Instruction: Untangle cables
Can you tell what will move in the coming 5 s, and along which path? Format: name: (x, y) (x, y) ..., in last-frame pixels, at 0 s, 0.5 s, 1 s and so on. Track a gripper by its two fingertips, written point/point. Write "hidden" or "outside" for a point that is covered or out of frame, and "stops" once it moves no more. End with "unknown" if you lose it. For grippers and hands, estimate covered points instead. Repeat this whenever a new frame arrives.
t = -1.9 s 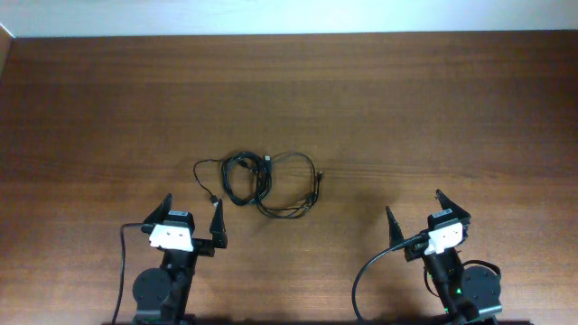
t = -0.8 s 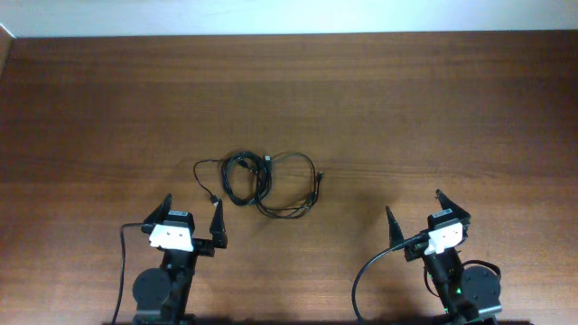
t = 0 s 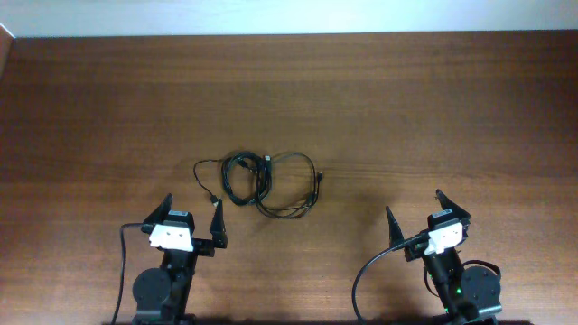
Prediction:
robot's left gripper: (172, 195)/(219, 200) (172, 195)/(219, 200) (172, 195)/(219, 200) (197, 191)/(241, 210) (201, 197)/(247, 228) (215, 195)/(243, 199) (216, 201)/(253, 200) stops
robot's right gripper: (389, 207)/(435, 192) (389, 207)/(436, 192) (395, 205)/(442, 192) (386, 209)/(431, 192) (392, 222)/(442, 192) (359, 186)/(393, 162) (325, 168)/(345, 157) (341, 119)/(365, 121) (285, 135)/(299, 132) (321, 133)/(351, 136) (322, 132)/(352, 136)

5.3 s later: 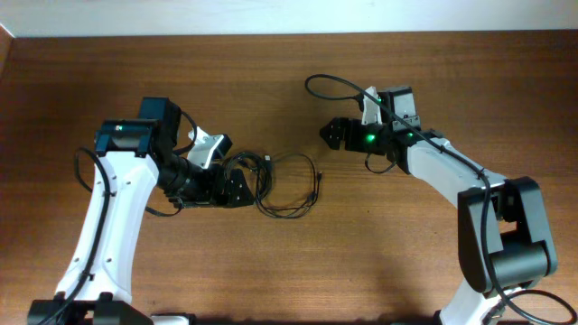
black cable with large USB plug: (244, 178) (244, 178) (244, 178) (244, 178) (249, 167) (255, 156) (260, 144) (271, 146) (281, 147) (286, 152) (282, 161)
thin black cable: (290, 189) (290, 189) (290, 189) (290, 189) (291, 182) (292, 176) (293, 170) (300, 174) (307, 178) (313, 180) (315, 178)
robot's left gripper: (216, 201)/(253, 200) (212, 184)/(250, 185) (208, 150)/(223, 146) (220, 182)/(234, 179) (243, 155)/(243, 155) (251, 135)/(251, 135) (240, 143)/(240, 143) (270, 144)/(270, 144) (270, 144)/(270, 144) (274, 144)/(274, 144) (279, 146)/(279, 146)
robot's right gripper: (322, 132)/(351, 136) (322, 132)/(352, 136) (322, 133)/(351, 137) (322, 133)/(352, 137) (322, 133)/(352, 137) (351, 119)/(349, 125) (326, 151)/(332, 154) (302, 159)/(308, 155) (292, 161)/(306, 157) (293, 155)/(304, 155) (318, 151)/(318, 151)

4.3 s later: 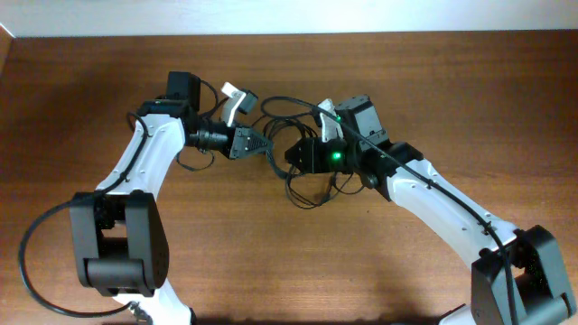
black cable with large USB plug: (287, 148) (283, 157) (280, 166) (298, 160) (304, 157) (303, 158) (302, 161) (302, 164) (302, 166) (303, 168) (296, 177)
thin black cable: (312, 181) (314, 179) (317, 178) (338, 177) (345, 177) (345, 177) (345, 177) (345, 177) (345, 177) (345, 177) (343, 186)
robot's left gripper: (272, 143)/(272, 143) (278, 144)/(278, 144) (254, 156)/(254, 156) (259, 172)/(283, 171) (278, 163)/(290, 163) (287, 158)/(289, 158) (287, 166)/(287, 166) (280, 184)/(291, 183) (290, 182)/(299, 180) (291, 188)/(291, 188) (281, 184)/(281, 184)
robot's right gripper: (286, 155)/(299, 155) (317, 148)/(317, 148) (310, 155)/(310, 155) (329, 153)/(329, 153) (329, 153)/(329, 153) (329, 153)/(329, 153) (329, 153)/(329, 154) (329, 154)/(329, 154) (329, 154)/(329, 154) (329, 154)/(329, 154) (303, 158)/(333, 155)

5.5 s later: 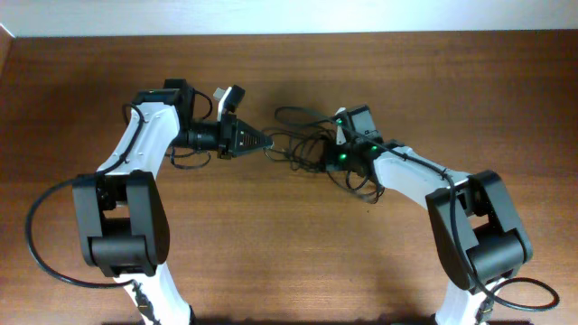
black cable with large USB plug: (303, 151) (288, 157) (273, 162) (239, 153) (264, 176) (261, 180) stops
thin black cable: (343, 172) (336, 165) (330, 158) (303, 164) (291, 173) (292, 176) stops
robot's left gripper: (271, 142)/(271, 142) (235, 154)/(235, 154) (168, 170)/(168, 170) (90, 117)/(90, 117) (234, 152)/(234, 152) (240, 156)/(244, 155) (238, 149)/(245, 149) (240, 155)/(240, 155) stops
robot's right gripper: (326, 155)/(332, 155) (352, 146)/(355, 146) (352, 146)/(355, 146) (357, 145)/(360, 146) (337, 152)/(360, 155) (337, 181)/(375, 175) (314, 177)/(350, 173) (283, 193)/(299, 191) (288, 140)/(299, 143) (270, 146)/(283, 153) (270, 144)/(274, 146)

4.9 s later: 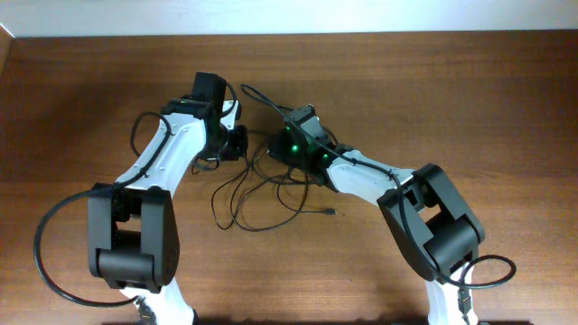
black cable with large USB plug: (260, 181) (261, 181) (262, 182) (269, 185) (278, 183) (288, 190) (294, 192) (295, 190) (278, 176) (273, 169) (275, 168)
thin black cable: (293, 178) (293, 178) (293, 178) (300, 181) (314, 176) (336, 185) (342, 188) (341, 180) (332, 134) (335, 149) (348, 183)
robot's left gripper: (239, 153)/(241, 153) (239, 153)/(241, 153) (221, 155)/(259, 152) (221, 155)/(259, 152) (221, 154)/(259, 151) (221, 154)/(259, 151) (277, 159)/(293, 154) (308, 194)/(325, 189) (270, 169)/(270, 169) (259, 163)/(259, 163) (259, 163)/(259, 163)
robot's right gripper: (269, 143)/(274, 146) (271, 143)/(275, 147) (272, 152)/(272, 152) (274, 155)/(274, 155) (317, 134)/(317, 134) (356, 141)/(356, 141) (342, 152)/(342, 152) (342, 156)/(342, 156) (364, 102)/(364, 102) (412, 100)/(412, 100) (408, 141)/(408, 141)

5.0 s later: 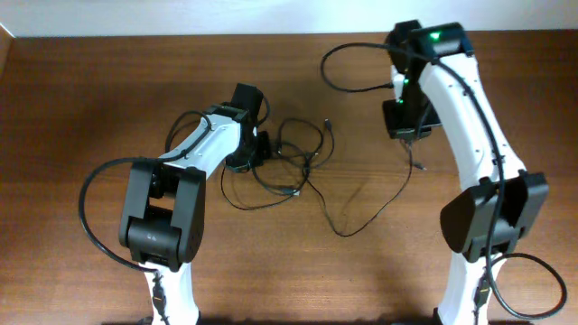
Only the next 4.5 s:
thin black cable: (348, 183) (359, 187) (359, 187) (359, 187) (362, 179) (368, 161) (425, 158) (461, 177) (461, 184) (462, 191)
robot's left gripper: (259, 163)/(259, 163) (258, 163)/(259, 163) (258, 163)/(259, 163) (258, 163)/(259, 163) (258, 162)/(259, 162) (257, 162)/(259, 162) (257, 162)/(259, 161) (257, 162)/(259, 161) (257, 162)/(259, 161) (239, 162)/(276, 153)
robot's right gripper: (408, 141)/(408, 141) (413, 168)/(448, 170) (349, 190)/(378, 187) (311, 209)/(326, 203) (319, 206)/(320, 206) (360, 154)/(360, 154) (432, 134)/(432, 134) (458, 177)/(459, 177) (470, 173)/(512, 195) (471, 180)/(483, 189)

